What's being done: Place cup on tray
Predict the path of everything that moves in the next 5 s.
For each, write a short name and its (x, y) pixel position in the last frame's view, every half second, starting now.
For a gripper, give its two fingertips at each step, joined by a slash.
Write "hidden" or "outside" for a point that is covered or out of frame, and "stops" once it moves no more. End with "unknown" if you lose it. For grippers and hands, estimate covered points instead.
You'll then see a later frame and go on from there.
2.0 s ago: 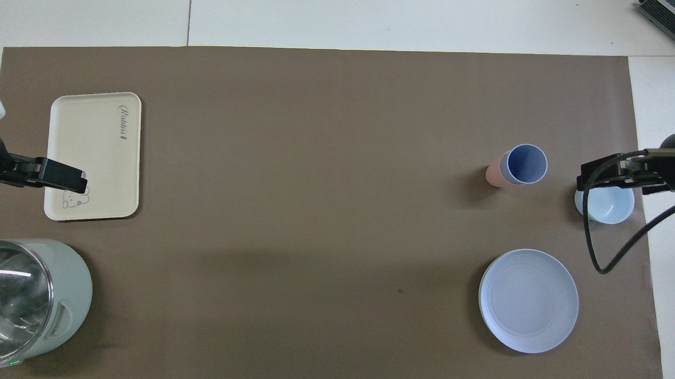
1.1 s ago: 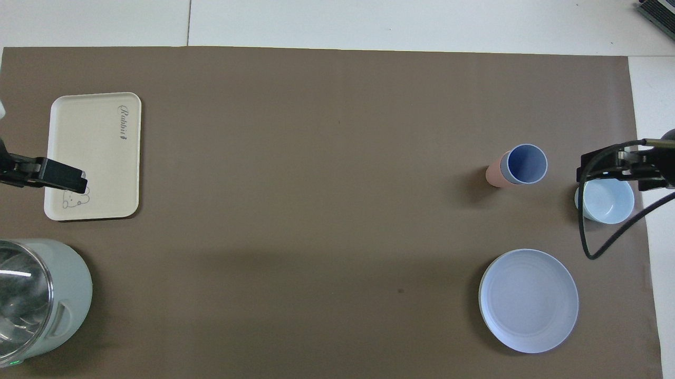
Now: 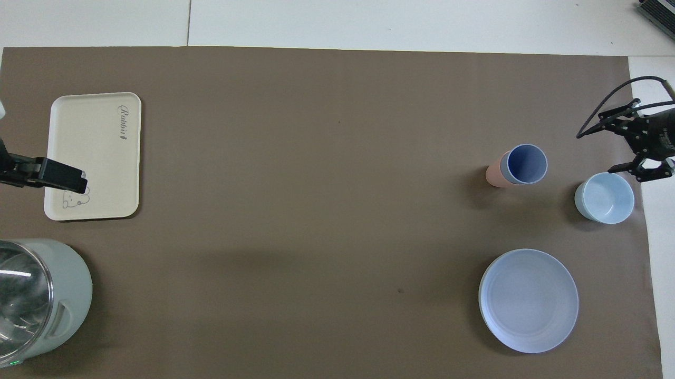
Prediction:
blue cup: (518, 166) (518, 166) (518, 166) (517, 167) (512, 167) (503, 169) (455, 172) (399, 174) (361, 171) (331, 164) (328, 161)
pink cup: (508, 171) (508, 171) (508, 171) (508, 171) (504, 171) (496, 172) (453, 175) (401, 177) (367, 175) (339, 171) (336, 167)
robot's left gripper: (80, 186)/(23, 181) (80, 186)/(23, 181) (80, 186)/(23, 181) (80, 186)/(23, 181) (80, 186)/(23, 181) (80, 186)/(23, 181) (80, 186)/(23, 181) (80, 186)/(23, 181) (80, 186)/(23, 181) (90, 181)/(32, 182) (223, 148)/(172, 175)
robot's right gripper: (608, 167)/(587, 132) (555, 171)/(544, 135) (534, 178)/(526, 144) (518, 190)/(508, 157) (504, 187)/(495, 153) (488, 192)/(478, 162) (439, 197)/(427, 163) (389, 205)/(378, 167) (341, 196)/(337, 154) (333, 195)/(332, 152) (334, 195)/(332, 152)

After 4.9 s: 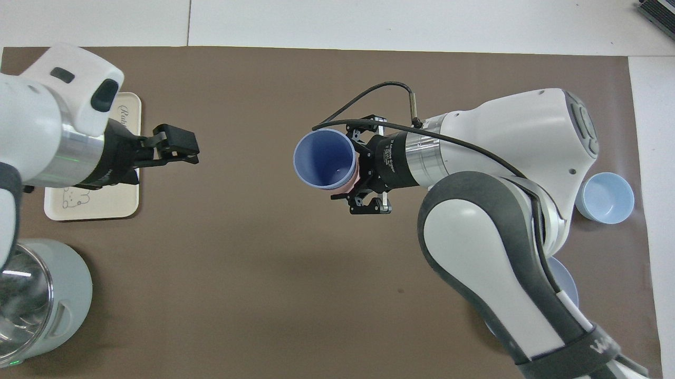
blue cup: (328, 161) (328, 161) (332, 157) (334, 155) (334, 147) (262, 134) (153, 134) (87, 143) (84, 164) stops
pink cup: (336, 167) (337, 167) (341, 165) (344, 163) (349, 159) (390, 145) (453, 134) (504, 145) (522, 158) (519, 158) (515, 162)
robot's left gripper: (208, 152)/(155, 175) (291, 141)/(249, 171) (309, 150)/(281, 170) (311, 159)/(298, 168) (307, 158)/(305, 160) (256, 146)/(254, 147) (124, 138)/(123, 139) (59, 140)/(57, 141) (63, 160)/(59, 160) (68, 147)/(33, 143) (87, 163)/(37, 154)
robot's right gripper: (334, 195)/(332, 152) (335, 194)/(333, 151) (338, 192)/(337, 149) (340, 191)/(339, 148) (346, 186)/(346, 143) (371, 171)/(373, 129) (449, 162)/(451, 124) (495, 168)/(495, 132) (507, 178)/(505, 146) (507, 176)/(505, 145) (501, 181)/(501, 151)

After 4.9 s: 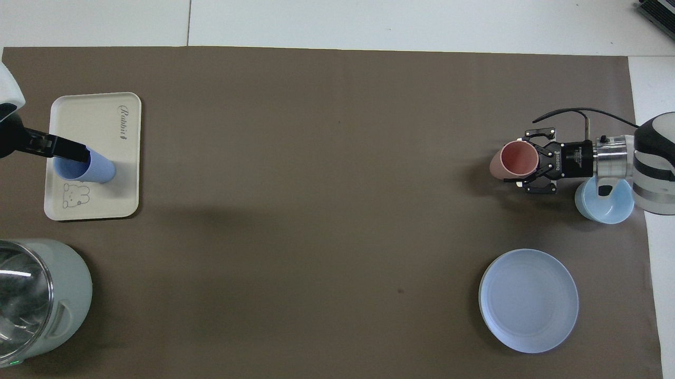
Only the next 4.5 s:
robot's left gripper: (85, 158)/(36, 149) (107, 191)/(53, 184) (108, 186)/(53, 180) (95, 189)/(37, 183) (92, 196)/(34, 190) (86, 201)/(27, 195) stops
robot's right gripper: (501, 180)/(501, 150) (509, 183)/(508, 147) (539, 185)/(538, 147) (584, 180)/(571, 139) (567, 200)/(527, 175) (565, 195)/(513, 186) (615, 165)/(555, 158) (619, 174)/(559, 168) (617, 181)/(556, 175) unknown

